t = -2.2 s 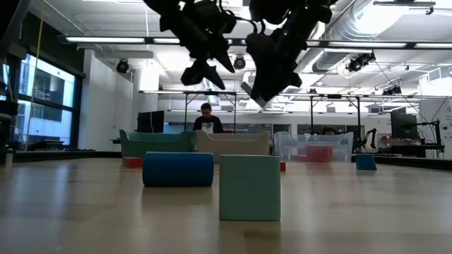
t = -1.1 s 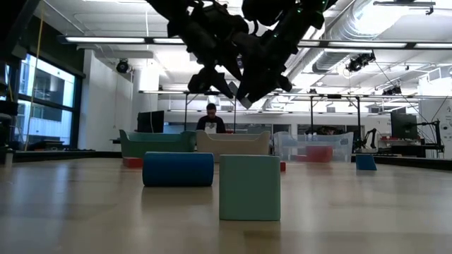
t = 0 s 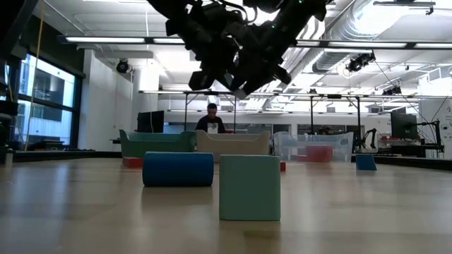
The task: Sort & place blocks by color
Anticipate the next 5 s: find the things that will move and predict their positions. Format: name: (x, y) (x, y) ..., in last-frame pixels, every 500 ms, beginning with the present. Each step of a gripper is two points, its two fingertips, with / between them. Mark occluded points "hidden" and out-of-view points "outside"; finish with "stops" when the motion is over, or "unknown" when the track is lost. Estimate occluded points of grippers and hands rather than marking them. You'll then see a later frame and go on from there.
light green rectangular block: (235, 86) (234, 88) (232, 92) (219, 100) (197, 103) (189, 110) (186, 118) (183, 126) hidden hidden hidden
robot's left gripper: (236, 85)/(236, 84) (237, 85)/(237, 85) (235, 88)/(235, 88) (225, 97)/(225, 97) (204, 98)/(204, 98) (176, 107)/(176, 107) (183, 108)/(183, 108) (187, 123)/(187, 123) (186, 137)/(186, 137) (185, 137)/(186, 137) (184, 130)/(186, 129)
robot's right gripper: (232, 88)/(237, 92) (232, 88)/(239, 94) (231, 86)/(243, 95) (235, 76)/(247, 87) (243, 66)/(254, 76) (248, 73)/(260, 82) (250, 75)/(261, 83) (249, 75)/(260, 83) (251, 76)/(262, 84) (250, 75)/(261, 84) (248, 70)/(259, 82)

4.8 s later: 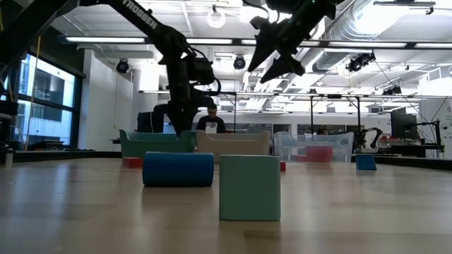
flat red block: (272, 167) (272, 167) (272, 167) (272, 167) (272, 167) (272, 167) (271, 167) (276, 165) (277, 141) (282, 114) (296, 103)
robot's left gripper: (184, 137)/(186, 137) (185, 107)/(187, 107) (178, 54)/(180, 52) (172, 30)/(174, 27) (172, 31)/(174, 29) (172, 31)/(174, 29) stops
robot's right gripper: (248, 72)/(259, 83) (255, 71)/(265, 83) (255, 65)/(262, 77) (260, 88)/(264, 98) (267, 128)/(264, 131) (274, 162)/(270, 161) (274, 171)/(270, 167) (278, 169)/(278, 169) (282, 144)/(284, 144) (289, 112)/(291, 110) (300, 105)/(304, 103)

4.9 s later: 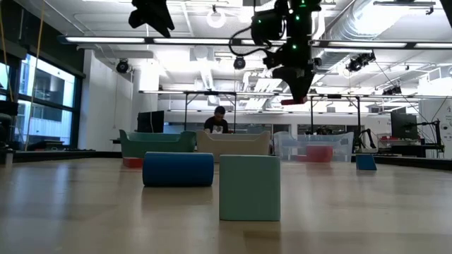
flat red block: (294, 101) (306, 111) (319, 132) (320, 138) (321, 143) (322, 149) (323, 155) stops
robot's left gripper: (171, 34)/(173, 31) (166, 37)/(172, 31) (166, 37)/(172, 31) (166, 37)/(172, 31) (166, 38)/(172, 31) (166, 38)/(172, 31) (168, 36)/(176, 25) (176, 20)/outside (179, 32)/(181, 10) (186, 76)/(185, 65) (192, 110)/(192, 104)
robot's right gripper: (298, 104)/(301, 101) (308, 113)/(312, 112) (322, 134)/(326, 134) (321, 145)/(326, 144) (322, 145)/(328, 142) (315, 131)/(322, 130) (300, 97)/(307, 97) (291, 73)/(298, 75) (290, 63)/(299, 66) (285, 58)/(293, 62) (285, 58)/(293, 61)

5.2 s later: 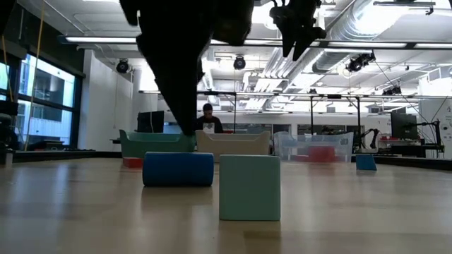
blue cylinder: (178, 169) (178, 169) (178, 169) (183, 159) (208, 123) (237, 91) (237, 89) (224, 100) (225, 122) hidden hidden
robot's left gripper: (193, 131)/(193, 128) (193, 152)/(195, 153) (190, 179)/(190, 187) (188, 180)/(188, 181) (219, 130)/(219, 130) (246, 93)/(246, 92) (244, 88)/(244, 88) (232, 97)/(232, 97) (234, 126)/(234, 126) (231, 142)/(232, 142) (230, 144)/(234, 142)
robot's right gripper: (285, 58)/(294, 61) (289, 59)/(297, 62) (290, 59)/(298, 62) (290, 59)/(298, 62) (292, 61)/(299, 63) (295, 61)/(302, 63) (295, 54)/(300, 56) (289, 52)/(294, 55) stops

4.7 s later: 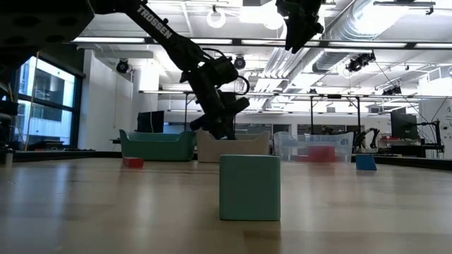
robot's left gripper: (230, 143)/(233, 142) (227, 144)/(234, 142) (228, 111)/(236, 106) (226, 52)/(232, 44) (208, 41)/(213, 32) (205, 42)/(209, 33) (201, 44)/(205, 36) stops
robot's right gripper: (287, 52)/(293, 54) (288, 51)/(293, 54) (298, 51)/(303, 56) (304, 53)/(310, 58) (299, 44)/(309, 51) (299, 29)/(312, 38) (311, 3)/(327, 13) (395, 23)/(399, 34) outside outside outside

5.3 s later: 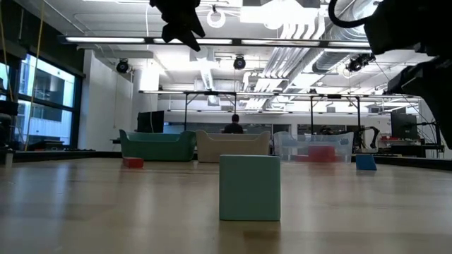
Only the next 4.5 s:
small green block: hidden hidden hidden hidden hidden (246, 58) (242, 54) (234, 48) (224, 40) (220, 34)
robot's left gripper: (200, 46)/(203, 38) (200, 46)/(203, 38) (200, 46)/(203, 38) (200, 46)/(203, 38) (200, 45)/(203, 38) (198, 47)/(199, 40) (199, 46)/(199, 41) (203, 43)/(204, 38) (210, 37)/(211, 32) (212, 35)/(213, 30)
robot's right gripper: outside outside outside outside (351, 103)/(347, 110) (256, 68)/(259, 74) (239, 59)/(241, 63) (234, 56)/(234, 58) (219, 42)/(220, 45) (215, 35)/(215, 39)

